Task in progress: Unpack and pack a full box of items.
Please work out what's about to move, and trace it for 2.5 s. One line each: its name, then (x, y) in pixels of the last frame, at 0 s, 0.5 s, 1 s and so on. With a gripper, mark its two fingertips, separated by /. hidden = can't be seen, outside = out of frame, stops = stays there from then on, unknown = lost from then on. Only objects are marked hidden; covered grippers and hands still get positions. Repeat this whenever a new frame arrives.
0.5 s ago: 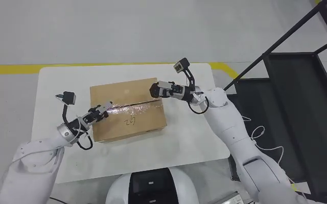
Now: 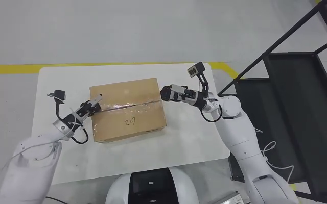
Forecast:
black box cutter: (166, 93) (170, 91) (173, 88) (177, 84) (185, 80) (190, 78)
robot's left gripper: (97, 105)/(101, 96) (79, 102)/(78, 96) (95, 103)/(99, 97) (80, 108)/(85, 98) (51, 103)/(39, 90) (52, 104)/(40, 90)
robot's right gripper: (173, 87)/(161, 93) (180, 82)/(164, 86) (185, 82)/(169, 86) (182, 81)/(168, 85) (195, 74)/(186, 74) (195, 74)/(186, 74)

